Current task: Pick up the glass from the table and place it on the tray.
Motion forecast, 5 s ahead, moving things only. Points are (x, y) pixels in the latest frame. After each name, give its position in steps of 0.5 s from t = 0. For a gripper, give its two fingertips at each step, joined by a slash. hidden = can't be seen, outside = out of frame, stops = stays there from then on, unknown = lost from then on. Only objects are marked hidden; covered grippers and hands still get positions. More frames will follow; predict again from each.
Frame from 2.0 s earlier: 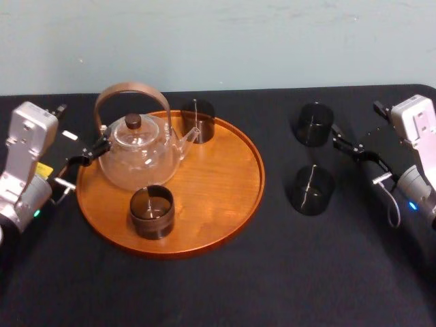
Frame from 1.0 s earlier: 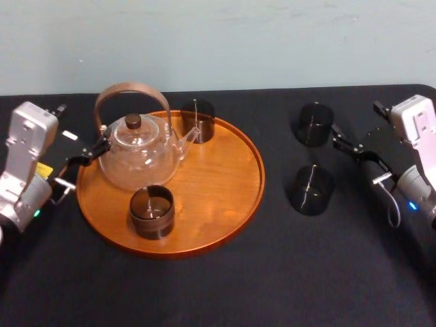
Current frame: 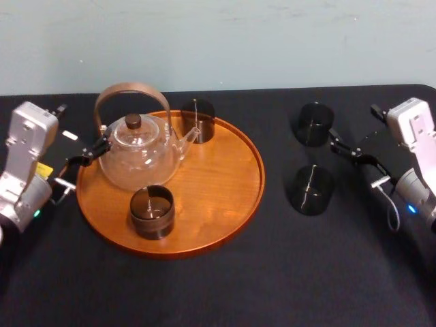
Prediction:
robot's right gripper: (334, 133)/(373, 112) (333, 144)/(372, 122) (333, 162)/(372, 140) (318, 188)/(356, 163) (311, 202)/(348, 177) (309, 210)/(344, 186) (305, 211)/(339, 189) (306, 210)/(340, 189) (301, 204)/(334, 183) (292, 199)/(324, 180) (287, 198)/(318, 178)

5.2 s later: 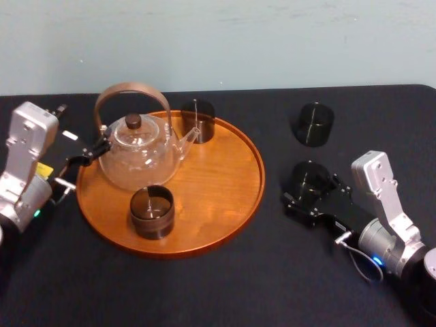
smoky gray glass: (309, 185) (308, 185) (287, 169) (252, 168) (216, 175) (197, 191) (196, 197) (198, 198) (200, 199) stops
robot's right gripper: (288, 198)/(318, 178) (288, 197)/(317, 179) (272, 183)/(300, 162) (230, 180)/(258, 155) (196, 192)/(222, 165) (179, 209)/(204, 181) (180, 215)/(205, 187) (182, 216)/(206, 188) (182, 218)/(209, 188) (189, 223)/(216, 192) (217, 224)/(245, 194)

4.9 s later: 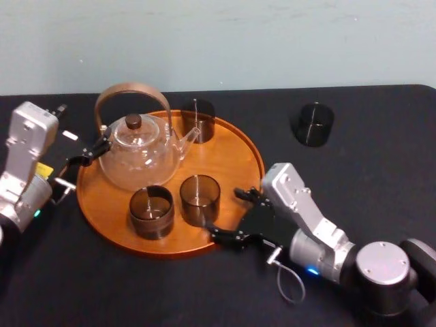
robot's right gripper: (209, 225)/(236, 196) (261, 199)/(292, 174) (286, 191)/(319, 169) (300, 181)/(334, 161) (306, 169)/(340, 151) (311, 168)/(345, 152) (316, 164)/(351, 149) (318, 155)/(353, 141) (315, 148)/(348, 135) (310, 139)/(343, 128) (306, 136)/(338, 125)

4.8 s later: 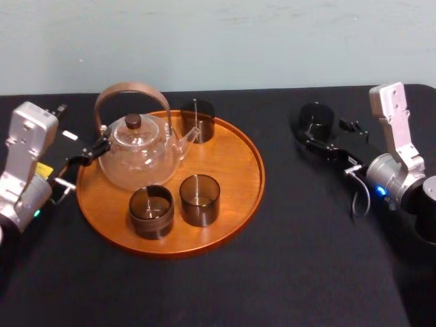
smoky gray glass: (314, 125) (315, 124) (315, 124) (313, 123) (312, 123) (311, 124) (309, 124) (298, 122) (279, 123) (263, 130) (250, 137)
robot's right gripper: (308, 137)/(341, 126) (305, 135)/(337, 124) (303, 130)/(335, 120) (298, 128)/(330, 118) (298, 127)/(329, 117) (300, 127)/(328, 117) (299, 128)/(327, 118) (285, 127)/(314, 114) (266, 131)/(294, 115) (250, 139)/(278, 120) (236, 146)/(263, 126)

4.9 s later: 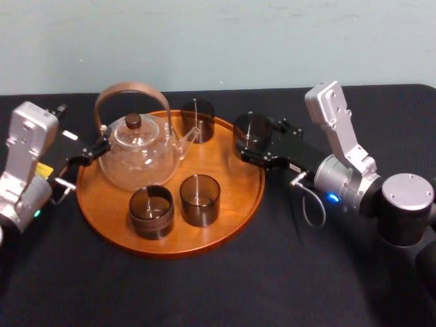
smoky gray glass: (252, 136) (243, 140) (237, 143) (231, 145) (228, 148) (227, 151) (226, 154) stops
robot's right gripper: (239, 145)/(266, 125) (230, 149)/(256, 130) (225, 150)/(251, 130) (219, 153)/(244, 134) (215, 158)/(240, 138) (215, 159)/(240, 139) (214, 160)/(242, 138) (218, 164)/(246, 143) (226, 177)/(254, 154) (256, 169)/(287, 148) (290, 149)/(324, 132)

